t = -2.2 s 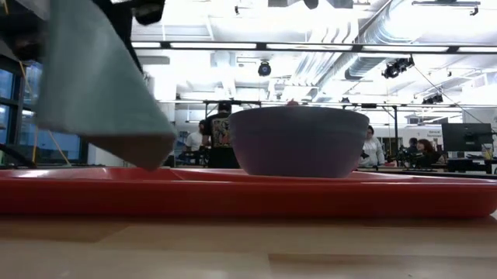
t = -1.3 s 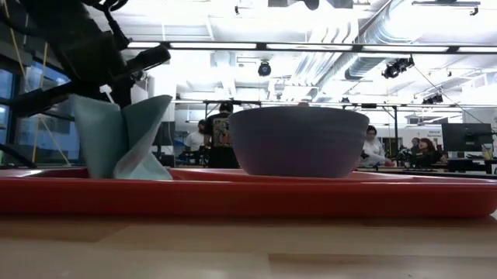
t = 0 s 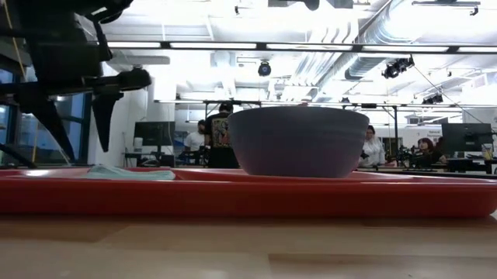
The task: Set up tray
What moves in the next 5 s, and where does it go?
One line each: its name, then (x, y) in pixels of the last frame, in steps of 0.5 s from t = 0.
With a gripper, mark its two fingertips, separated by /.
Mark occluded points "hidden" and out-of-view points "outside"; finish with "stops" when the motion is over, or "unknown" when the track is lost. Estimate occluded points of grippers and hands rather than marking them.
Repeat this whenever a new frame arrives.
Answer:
robot's left gripper: (110, 150)/(76, 159) (153, 110)/(146, 114) (158, 116)/(159, 115) (164, 140)/(164, 140) (160, 157)/(160, 157) (158, 158)/(158, 158) (154, 170)/(154, 170) (176, 177)/(176, 177) (188, 174)/(188, 174) (177, 165)/(177, 165) (163, 168)/(163, 168)
robot's right gripper: outside outside outside outside/(278, 1) outside/(279, 2) outside/(279, 2) outside/(279, 2) stops

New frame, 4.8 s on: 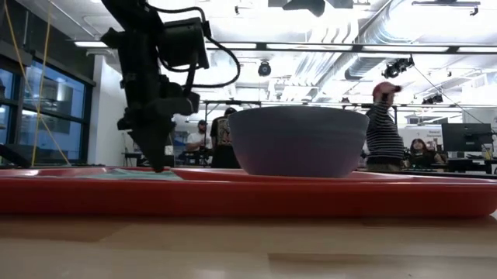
robot's left gripper: (161, 169)/(161, 169) (167, 176)/(167, 176) (183, 176)/(184, 176) (203, 143)/(205, 142) (187, 105)/(188, 104) (144, 77)/(145, 78) (116, 62)/(116, 62) (112, 61)/(111, 61) stops
robot's right gripper: outside/(281, 6) outside/(282, 6) outside/(282, 6) outside/(284, 8) outside/(286, 8) (311, 25)/(316, 37) (362, 50)/(376, 56) (395, 106)/(423, 113) (451, 134)/(488, 135) (451, 161)/(489, 161) (452, 192)/(492, 194)

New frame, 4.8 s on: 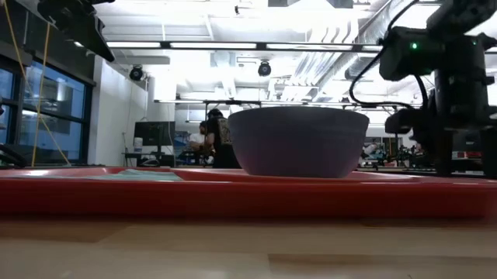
black utensil: hidden hidden hidden hidden hidden hidden hidden (433, 153) (388, 74) hidden hidden
robot's right gripper: (451, 187)/(491, 189) (453, 199)/(494, 201) (464, 205)/(492, 205) (474, 205)/(488, 205) (472, 205)/(478, 205) (452, 199)/(457, 199) (444, 191)/(449, 191) (443, 155)/(447, 154) (397, 78)/(400, 79) (348, 20)/(351, 22) outside

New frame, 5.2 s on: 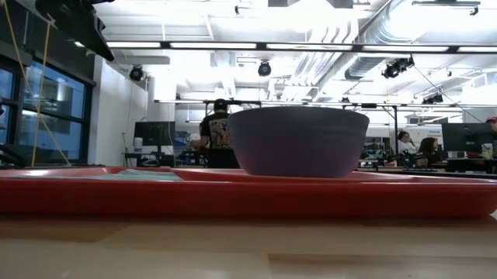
black utensil: hidden hidden (186, 14) (159, 42) (165, 66) (127, 91) (122, 96) (118, 101) (111, 111) (98, 128) (85, 144)
robot's left gripper: (112, 59)/(110, 59) (111, 58)/(110, 58) (111, 58)/(110, 58) (111, 58)/(110, 58) (117, 56)/(117, 55) (130, 44)/(130, 43) stops
robot's right gripper: outside outside (181, 15)/(184, 19) (158, 37)/(162, 41) (166, 74)/(171, 77) (132, 91)/(138, 95) (120, 130)/(125, 134) (117, 131)/(123, 135) (94, 94)/(99, 98) (66, 115)/(71, 119) (78, 144)/(84, 148)

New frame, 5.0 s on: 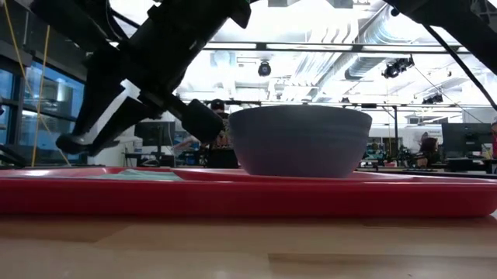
purple bowl: (301, 140) (308, 141) (316, 141) (321, 141) stops
black utensil: (85, 144) (104, 156) (117, 165) (120, 173) (118, 177) stops
robot's left gripper: (129, 45)/(129, 44) (129, 45)/(129, 44) (129, 45)/(129, 44) (129, 44)/(129, 43) (129, 44)/(129, 43) (129, 44)/(129, 43) (129, 44)/(129, 43) (129, 44)/(129, 43) (129, 44)/(128, 43) (133, 48)/(132, 47) (140, 44)/(139, 43)
robot's right gripper: (78, 144)/(84, 148) (93, 153)/(98, 157) (113, 167)/(119, 170) (117, 170)/(126, 174) (94, 153)/(114, 165) (88, 136)/(108, 149) (125, 60)/(139, 71) (235, 39)/(245, 44) (280, 71)/(288, 73) (308, 88)/(311, 90) (302, 103)/(305, 107)

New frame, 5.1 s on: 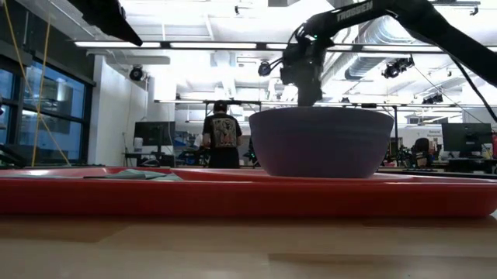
small dark cup: hidden hidden hidden (285, 98) (297, 70) (291, 50) (271, 44) hidden hidden hidden hidden
robot's right gripper: (302, 110)/(304, 114) (294, 137)/(291, 139) (298, 144)/(297, 148) (279, 117)/(280, 129) (283, 62)/(282, 75) (282, 18)/(281, 34) (239, 24)/(239, 39) (309, 101)/(312, 106) (333, 138)/(330, 142) (312, 146)/(306, 148) (307, 166)/(299, 167)

